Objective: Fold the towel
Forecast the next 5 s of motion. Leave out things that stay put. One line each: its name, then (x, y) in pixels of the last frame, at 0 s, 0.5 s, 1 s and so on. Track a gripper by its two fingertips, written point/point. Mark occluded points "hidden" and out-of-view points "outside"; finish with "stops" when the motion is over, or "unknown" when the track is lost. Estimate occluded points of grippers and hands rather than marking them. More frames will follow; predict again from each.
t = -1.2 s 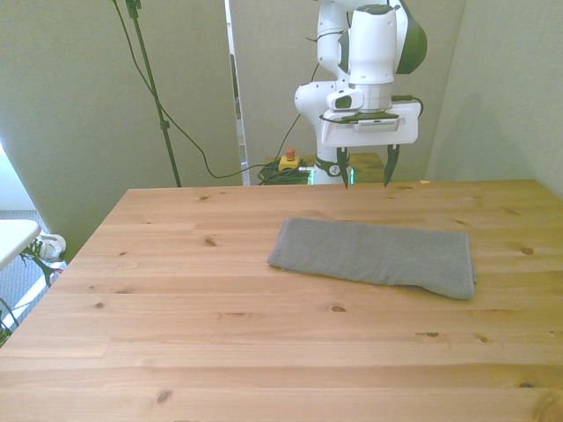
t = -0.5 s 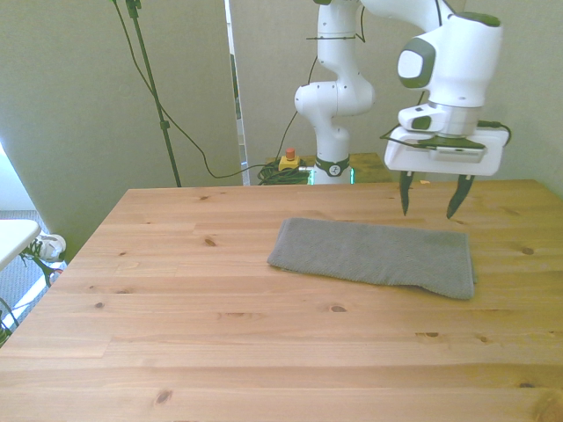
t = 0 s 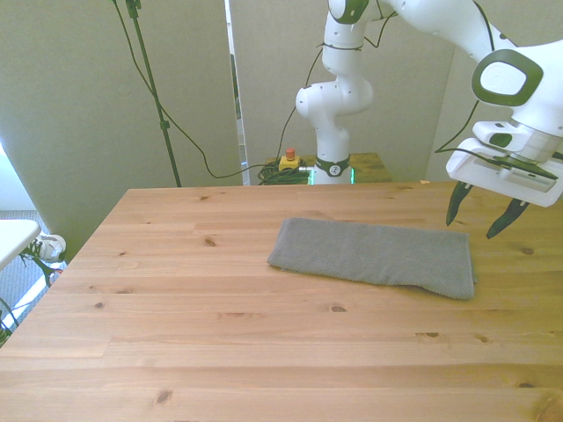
gray towel: (374, 254) (374, 254) (374, 254) (374, 254) (374, 254) (374, 254) (377, 252) (385, 246) (368, 239) (348, 236) (333, 238)
gripper: (450, 221)/(487, 233) (455, 226)/(488, 242) (451, 233)/(482, 250) (434, 238)/(466, 257) (433, 240)/(466, 258) (441, 246)/(462, 257) (446, 247)/(457, 253) (454, 219)/(454, 219) (403, 192)/(403, 192) (352, 184)/(352, 184) (320, 187)/(320, 187)

